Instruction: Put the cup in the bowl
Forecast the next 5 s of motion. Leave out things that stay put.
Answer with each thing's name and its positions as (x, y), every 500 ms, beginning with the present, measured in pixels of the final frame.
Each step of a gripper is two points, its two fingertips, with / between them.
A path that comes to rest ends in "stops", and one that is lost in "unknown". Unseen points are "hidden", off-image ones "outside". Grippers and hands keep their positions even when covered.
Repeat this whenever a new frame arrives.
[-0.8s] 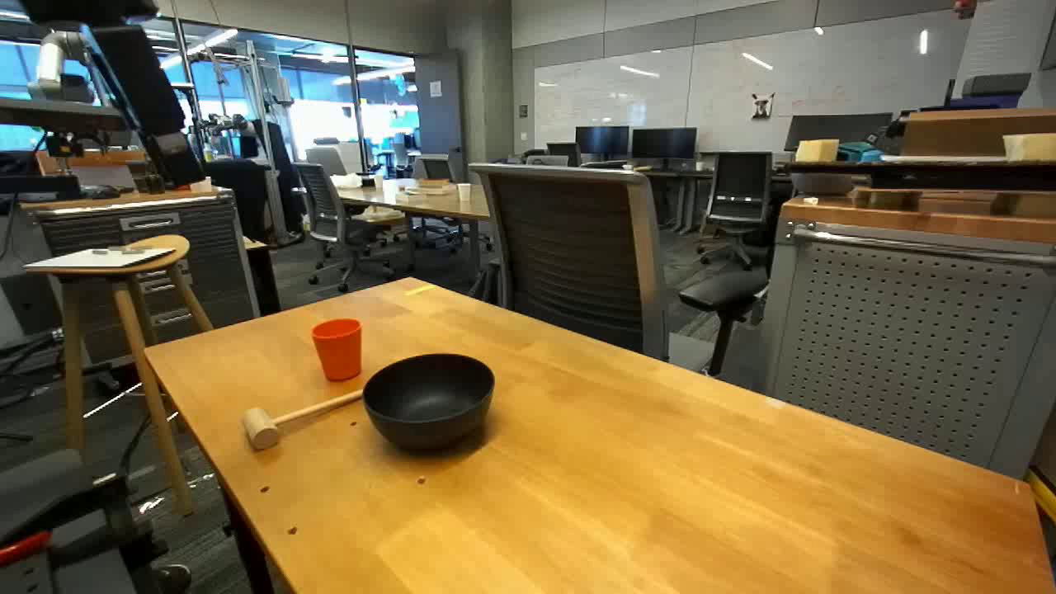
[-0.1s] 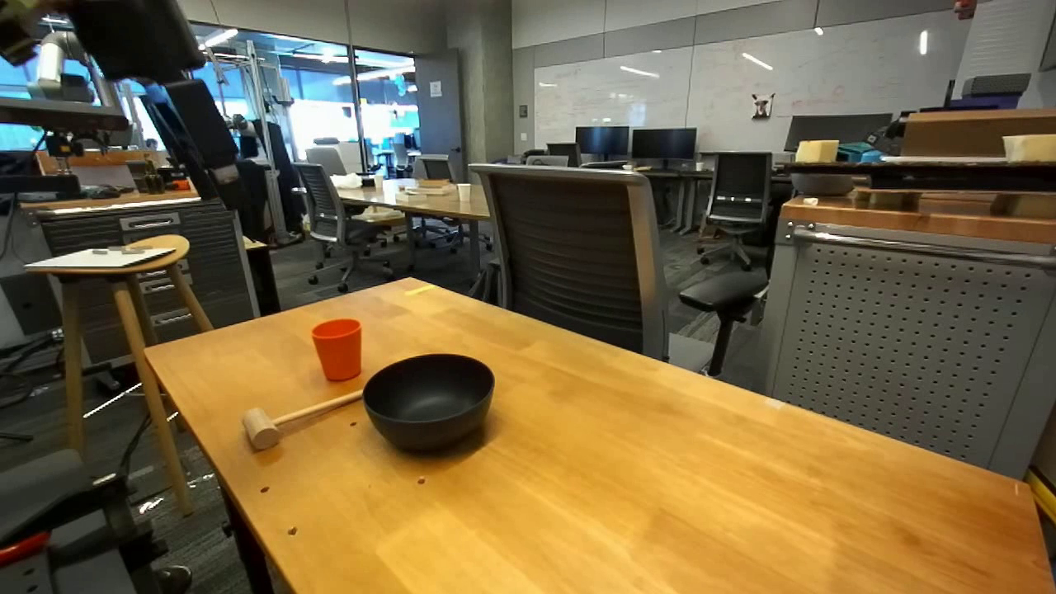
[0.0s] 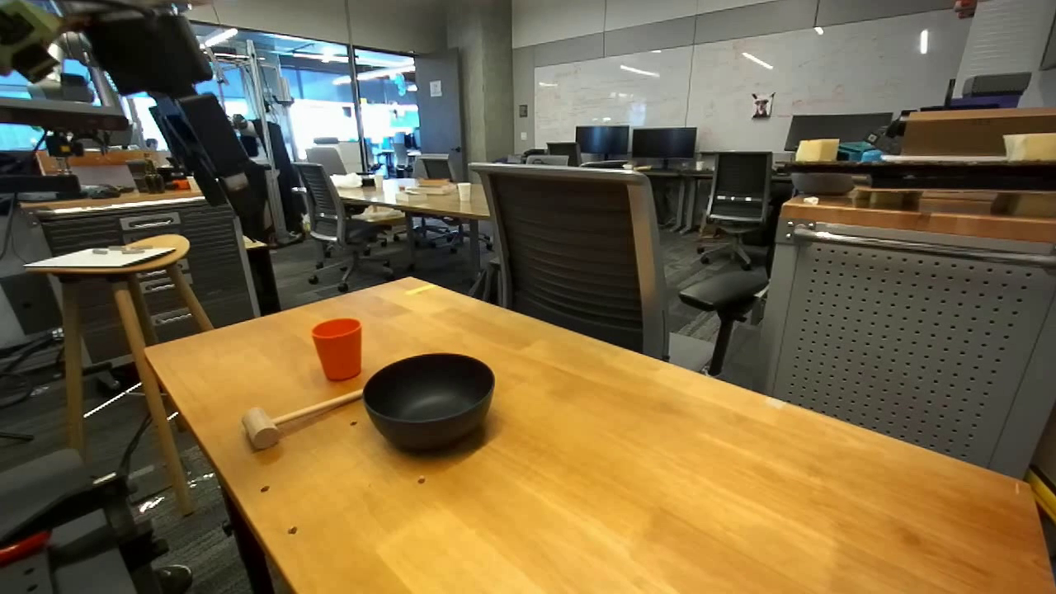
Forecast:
orange plastic cup: (338, 350) (338, 350) (338, 350) (338, 350) (333, 349) (322, 334) (360, 284) (399, 302) (393, 368) (410, 389) (414, 389)
gripper: (249, 211)/(223, 204) (284, 280)/(251, 270) (339, 315)/(303, 309) (373, 325)/(338, 321) (369, 368)/(349, 365) (334, 348)/(332, 348) (385, 282)/(383, 282) (424, 315)/(423, 315) (395, 387)/(395, 386) (416, 404)/(412, 395) (434, 349)/(415, 341)

